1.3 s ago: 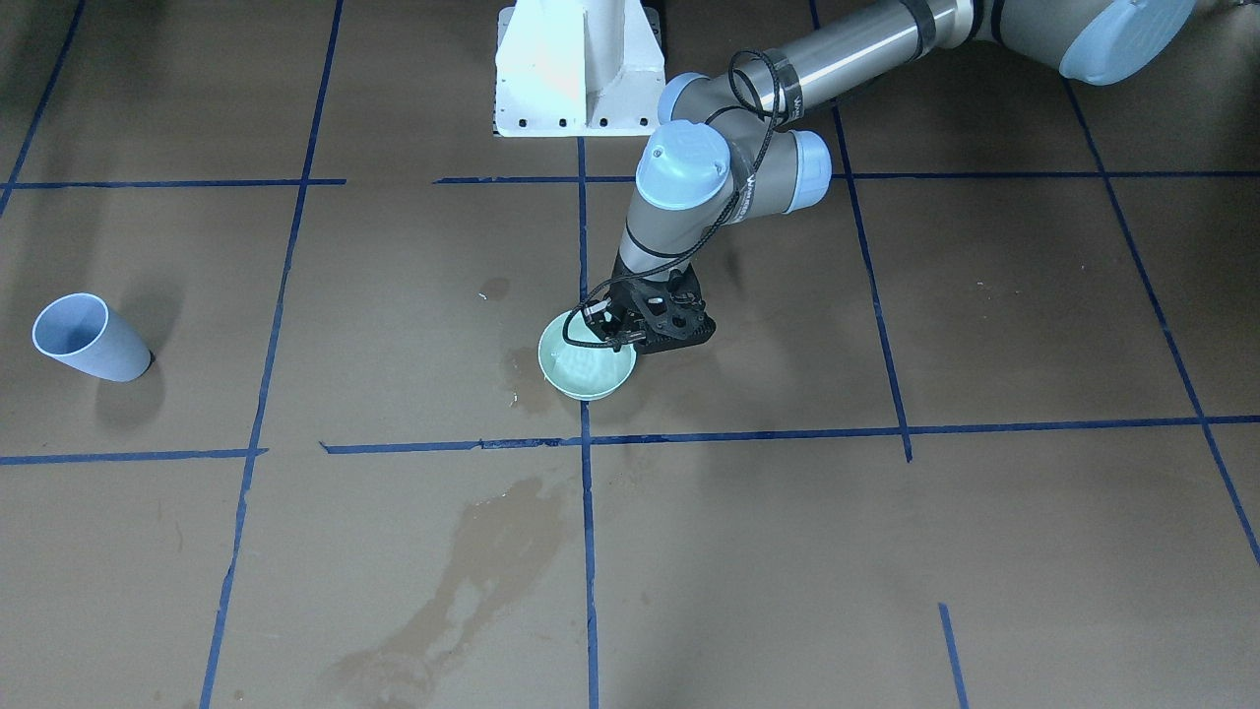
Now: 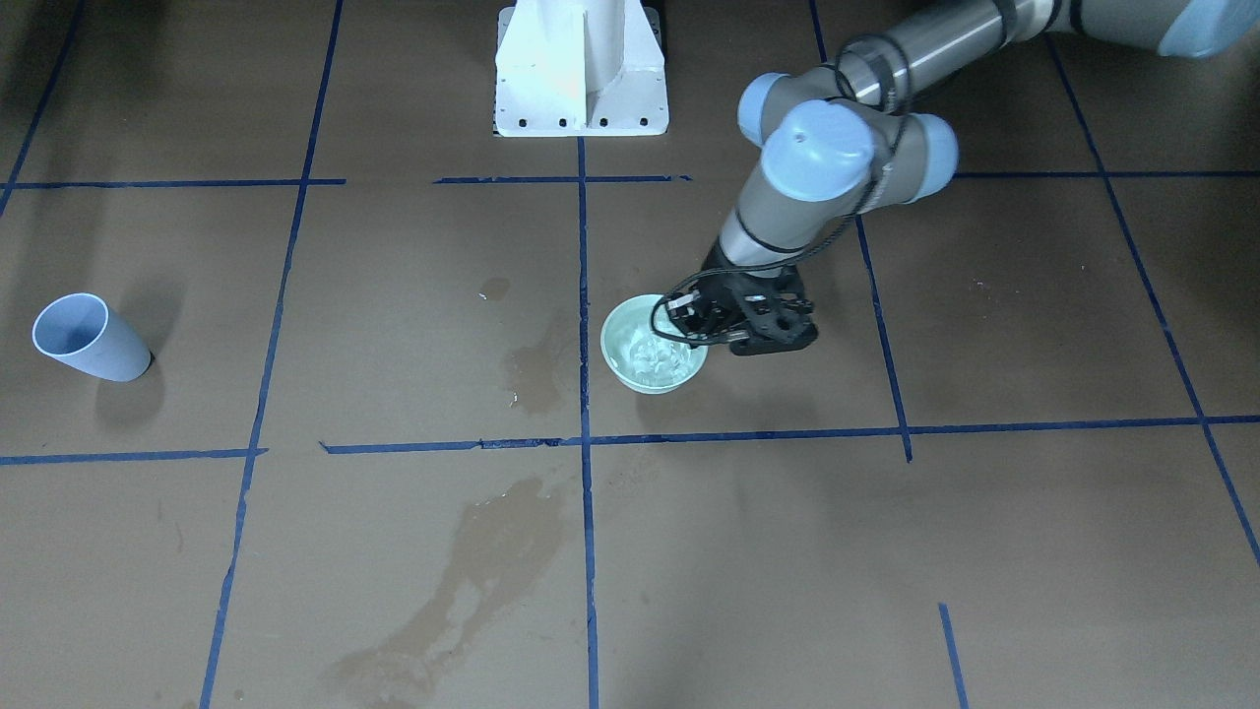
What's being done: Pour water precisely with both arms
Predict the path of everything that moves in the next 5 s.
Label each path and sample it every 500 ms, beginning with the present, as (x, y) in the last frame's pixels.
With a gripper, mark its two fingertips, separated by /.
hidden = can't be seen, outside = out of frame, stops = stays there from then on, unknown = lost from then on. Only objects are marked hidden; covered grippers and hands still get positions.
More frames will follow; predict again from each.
pale green bowl: (654, 345) (817, 335) (947, 326) (1014, 318) (1080, 310) (1089, 319) (1066, 325) (1050, 325) (1039, 325) stops
robot's left gripper: (691, 344)/(689, 344) (840, 344)/(838, 344) (1008, 330)/(1006, 330) (1105, 304)/(1104, 304) (1127, 309)/(1125, 309) (1119, 330)/(1117, 329) (1092, 332)/(1091, 332) (1074, 331)/(1073, 330) (1077, 335)/(1057, 332) (1123, 341)/(1067, 330) (1225, 336)/(1157, 322)

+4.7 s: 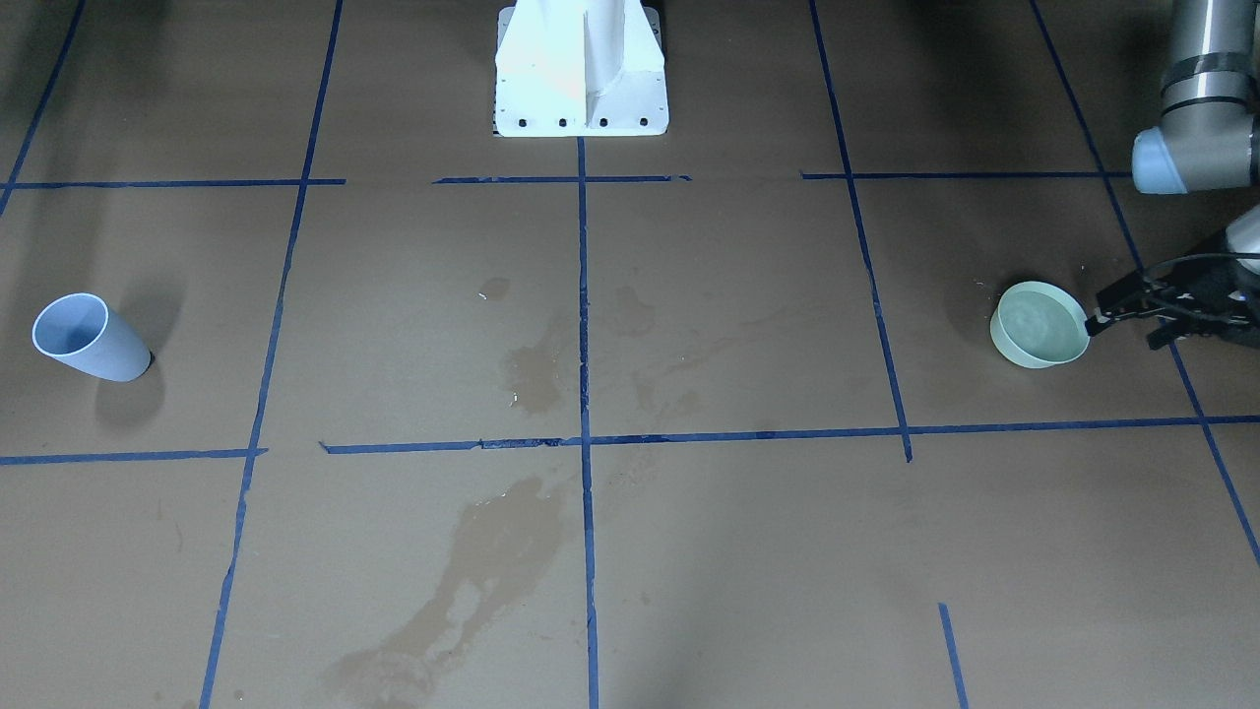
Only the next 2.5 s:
robot's left gripper: (1145, 343)/(1087, 331) outside/(1201, 304) outside outside outside outside

